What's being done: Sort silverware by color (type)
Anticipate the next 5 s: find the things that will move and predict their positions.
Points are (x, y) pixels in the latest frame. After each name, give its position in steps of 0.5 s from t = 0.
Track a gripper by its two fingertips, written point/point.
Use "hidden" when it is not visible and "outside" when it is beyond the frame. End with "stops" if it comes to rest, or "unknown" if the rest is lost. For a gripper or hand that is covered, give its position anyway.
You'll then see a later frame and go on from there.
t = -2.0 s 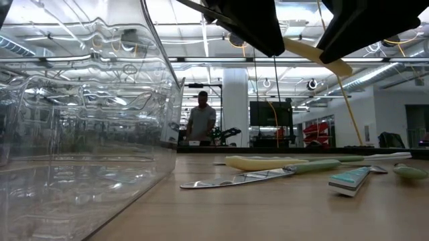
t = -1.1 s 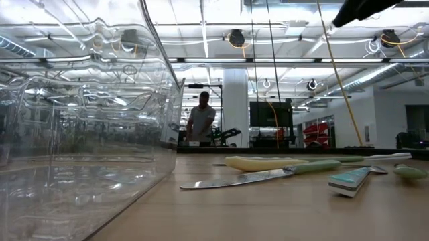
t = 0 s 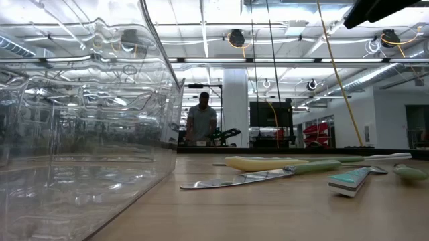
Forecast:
yellow-handled knife: hidden hidden (7, 27) (3, 39) hidden hidden hidden hidden hidden hidden hidden
robot's left gripper: outside outside outside outside outside outside outside outside outside outside (235, 0)/outside
robot's right gripper: (367, 19)/(347, 25) (366, 18)/(347, 25) (366, 18)/(348, 25) (367, 18)/(348, 25) (367, 18)/(348, 25) (366, 17)/(348, 25) (366, 15)/(348, 24) (366, 15)/(348, 24) (365, 54)/(348, 56) (318, 88)/(306, 89) (293, 138)/(284, 136)

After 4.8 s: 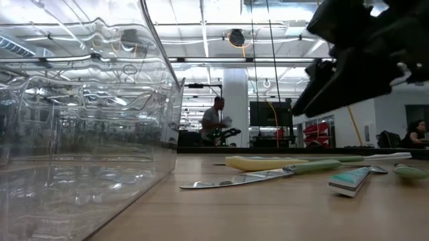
yellow-handled knife: (290, 164) (289, 164) (291, 161) (307, 128) (350, 48) (387, 11) hidden hidden hidden (275, 0) hidden
robot's right gripper: (306, 113)/(295, 113) (288, 165)/(281, 163) (288, 182)/(285, 181) (293, 127)/(290, 127) (310, 13)/(307, 17) outside outside outside outside outside outside

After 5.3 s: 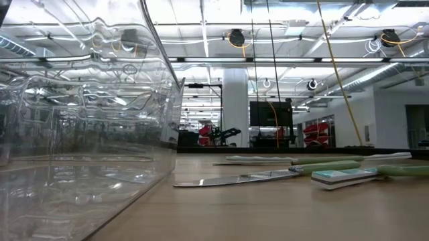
yellow-handled knife: hidden hidden (352, 7) (334, 11) (289, 15) (266, 17) (261, 16) (259, 12) (260, 7) (256, 8) (252, 9)

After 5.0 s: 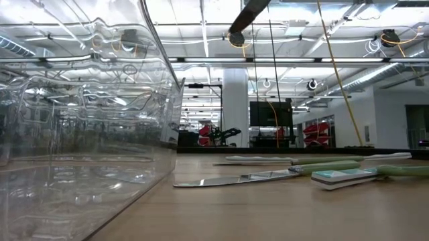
yellow-handled knife: (252, 9) hidden hidden hidden hidden (9, 5) (7, 24) (2, 54) hidden hidden hidden
robot's right gripper: outside outside outside outside outside outside outside outside outside outside (385, 12)/(362, 29)

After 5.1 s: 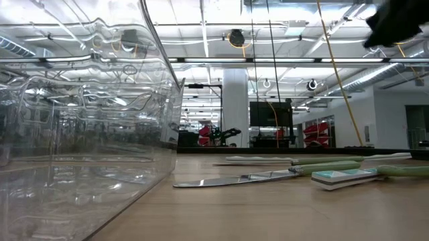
fork with teal and white handle: (355, 176) (355, 176) (355, 176) (343, 173) (336, 171) stops
green-handled utensil: (413, 171) (413, 171) (413, 171) (407, 170) (403, 168) (405, 169) (409, 171) (404, 172) (396, 172) stops
robot's left gripper: outside (163, 5)/(164, 5) (174, 43)/(175, 44) (183, 34)/(184, 34) (203, 18)/(204, 17) (208, 27)/(209, 26) (212, 30)/(213, 29) (216, 28)/(217, 27) (223, 22)/(224, 21) (231, 15)/(232, 14) (231, 15)/(232, 14)
robot's right gripper: (392, 28)/(369, 43) outside outside/(416, 152) outside/(420, 174) outside/(424, 166) (426, 142)/(425, 142) outside outside outside outside (427, 149)/(412, 148)

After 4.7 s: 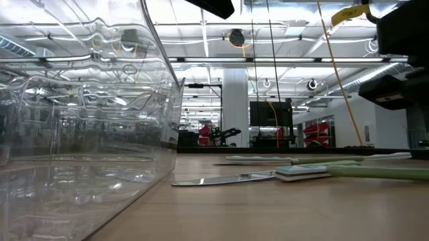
green-handled utensil: (393, 173) (395, 174) (397, 174) (400, 175) (402, 172) (413, 161) (412, 145) (387, 101) (355, 81) (322, 136) (308, 158)
robot's left gripper: (231, 15)/(232, 14) (232, 18)/(233, 16) (232, 18)/(233, 17) (232, 18)/(233, 17) (232, 18)/(233, 17) (232, 18)/(233, 17) (232, 18)/(233, 17) (236, 11)/(238, 9) outside outside (235, 4)/(236, 3)
robot's right gripper: outside outside/(393, 153) (402, 198)/(372, 191) (413, 146)/(373, 139) outside/(394, 204) outside/(417, 183) outside (375, 98)/(364, 96) (324, 25)/(321, 22) (346, 36)/(344, 35) (305, 92)/(302, 89)

